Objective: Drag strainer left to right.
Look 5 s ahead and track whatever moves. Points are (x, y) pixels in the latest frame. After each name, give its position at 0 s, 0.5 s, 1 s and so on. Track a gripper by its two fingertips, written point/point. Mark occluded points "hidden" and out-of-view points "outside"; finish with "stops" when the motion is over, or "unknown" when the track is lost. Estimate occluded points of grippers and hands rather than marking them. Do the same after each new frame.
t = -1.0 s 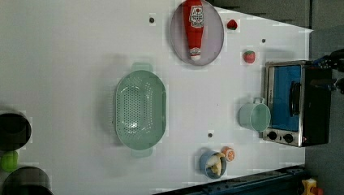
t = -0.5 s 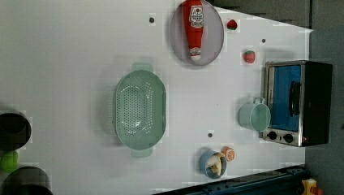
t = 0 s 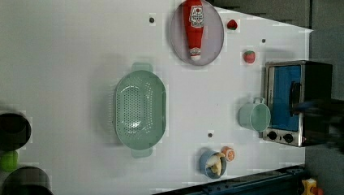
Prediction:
green oval strainer: (139, 110) (139, 110) (139, 110) (139, 110) (140, 111) (147, 110) (158, 107) (181, 106) (203, 105) (218, 104) (229, 105)
black two-finger gripper: (292, 108)/(311, 137) (232, 110)/(246, 138) (173, 111)/(182, 139) (139, 112)/(145, 138) (141, 108)/(146, 134) (150, 102)/(153, 128) (165, 95)/(167, 121) (186, 94)/(186, 118) (205, 93)/(206, 116) (221, 93)/(222, 114) (231, 93)/(232, 115)

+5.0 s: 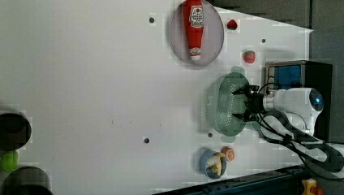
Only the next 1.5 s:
black two-finger gripper: (232, 93)/(232, 115) (232, 99)/(239, 119) outside outside

